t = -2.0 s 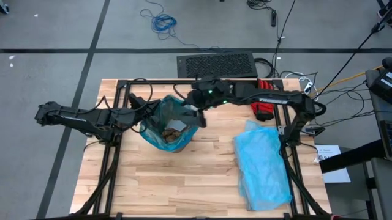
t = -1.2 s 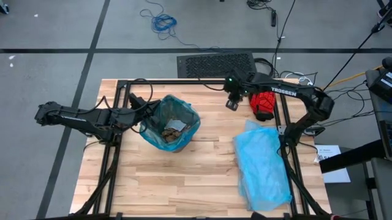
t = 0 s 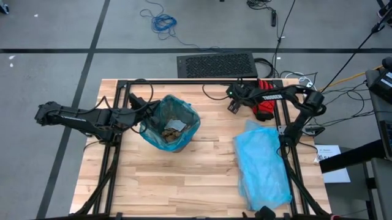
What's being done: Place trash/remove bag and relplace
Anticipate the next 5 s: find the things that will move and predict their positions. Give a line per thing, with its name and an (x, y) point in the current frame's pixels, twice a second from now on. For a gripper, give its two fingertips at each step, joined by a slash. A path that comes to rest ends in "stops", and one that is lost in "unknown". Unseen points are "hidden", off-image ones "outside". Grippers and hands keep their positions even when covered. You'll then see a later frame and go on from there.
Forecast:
brown trash bin: (170, 125) (170, 125) (170, 125) (170, 125) (170, 125) (170, 125) (170, 125) (169, 127) (167, 131) stops
white paper scrap: hidden hidden (207, 93) (179, 114) (174, 123) (175, 123) (175, 123) (174, 125) (172, 128) (169, 128) (169, 127)
robot's left gripper: (161, 101)/(161, 101) (161, 99)/(161, 99) (162, 93)/(162, 93) (161, 91)/(161, 91) (162, 93)/(162, 94) (148, 88)/(148, 88) (151, 105)/(150, 105) (134, 102)/(134, 102) (137, 93)/(137, 93) (146, 94)/(146, 94) (150, 96)/(150, 96)
robot's right gripper: (237, 99)/(241, 94) (230, 94)/(230, 94) (212, 99)/(212, 99) (184, 115)/(184, 114) (179, 112)/(180, 100) (204, 83)/(206, 80) (189, 101)/(192, 101) (185, 105)/(188, 106) (182, 114)/(182, 114) (186, 92)/(186, 92) (184, 101)/(184, 101)

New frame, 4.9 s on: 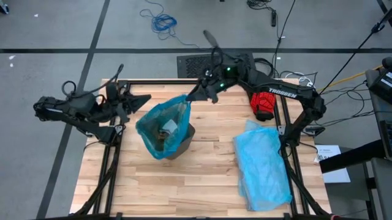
blue drawstring trash bag: (164, 126) (164, 128) (164, 129) (164, 128) (163, 127) (163, 123) (165, 120) stops
robot's left gripper: (151, 96)/(151, 96) (147, 106)/(148, 107) (156, 106)/(158, 111) (162, 106)/(163, 110) (155, 95)/(155, 95) (150, 96)/(150, 96) (147, 85)/(147, 85) stops
robot's right gripper: (185, 99)/(185, 99) (184, 103)/(184, 103) (183, 106)/(183, 106) (183, 108)/(183, 108) (182, 106)/(182, 106) (183, 98)/(183, 98) (187, 84)/(187, 84) (191, 87)/(191, 82) (192, 119)/(191, 107) (179, 158)/(178, 149) (175, 160)/(173, 153)

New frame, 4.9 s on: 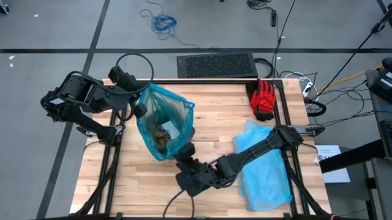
robot's left gripper: (147, 86)/(147, 86) (147, 86)/(147, 86) (147, 87)/(147, 87) (140, 86)/(140, 86) (141, 93)/(142, 99) (137, 107)/(137, 117) (135, 128)/(133, 138) (137, 130)/(137, 138) (135, 129)/(135, 129) (129, 132)/(129, 132) (135, 122)/(135, 122)
robot's right gripper: (176, 162)/(174, 154) (170, 148)/(170, 148) (169, 132)/(169, 132) (169, 130)/(169, 130) (168, 132)/(168, 132) (166, 131)/(166, 131) (166, 130)/(166, 130) (166, 130)/(166, 130) (168, 131)/(168, 131) (170, 129)/(170, 129) (173, 125)/(173, 125)

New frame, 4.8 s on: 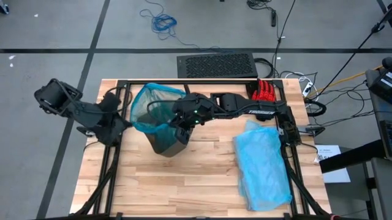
robot's left gripper: (134, 124)/(134, 124) (144, 129)/(144, 129) (147, 134)/(147, 134) (145, 127)/(146, 132) (146, 120)/(147, 127) (146, 111)/(146, 111) (140, 113)/(140, 113) (138, 124)/(138, 124) stops
robot's right gripper: (170, 125)/(170, 125) (178, 119)/(178, 119) (178, 113)/(178, 113) (178, 113)/(178, 113) (176, 112)/(176, 112) (176, 113)/(176, 113) (175, 124)/(175, 122) (184, 101)/(188, 97) (186, 94)/(190, 91) (186, 95)/(190, 93) (183, 90)/(183, 90)

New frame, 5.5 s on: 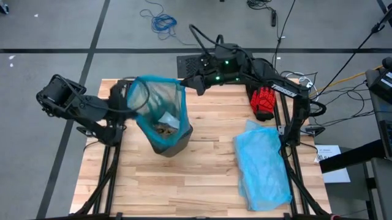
blue drawstring trash bag: (159, 111) (155, 116) (154, 120) (153, 125) (153, 125) (152, 125) (151, 124) (151, 122) stops
robot's left gripper: (140, 114)/(140, 114) (136, 96)/(137, 102) (163, 90)/(165, 97) (175, 96)/(176, 103) (173, 98)/(174, 104) (175, 97)/(175, 98) (167, 92)/(167, 92) (165, 89)/(165, 89) (165, 85)/(165, 85) (151, 76)/(151, 76) (150, 78)/(150, 78)
robot's right gripper: (180, 84)/(180, 84) (180, 86)/(180, 86) (175, 91)/(175, 91) (173, 99)/(173, 99) (172, 101)/(172, 101) (172, 100)/(172, 100) (183, 98)/(183, 90) (169, 111)/(168, 100) (163, 113)/(163, 112) (166, 115)/(166, 115) (169, 110)/(169, 109)

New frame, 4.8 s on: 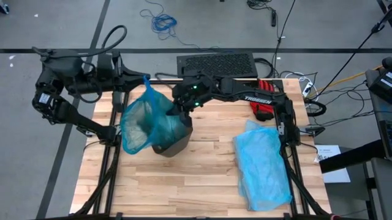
robot's left gripper: (150, 76)/(150, 76) (150, 78)/(150, 78) (150, 79)/(150, 79) (150, 79)/(150, 79) (150, 78)/(150, 78) (144, 74)/(144, 74) (140, 71)/(140, 71) (140, 74)/(140, 75) (145, 75)/(146, 81) (158, 76)/(160, 81) (163, 74)/(165, 79)
robot's right gripper: (167, 113)/(167, 113) (171, 108)/(171, 103) (170, 105)/(169, 94) (160, 109)/(159, 99) (160, 108)/(160, 108) (162, 118)/(162, 118) (164, 120)/(164, 120) (165, 110)/(166, 105) (164, 91)/(164, 83) (160, 95)/(159, 88) (160, 91)/(160, 89)

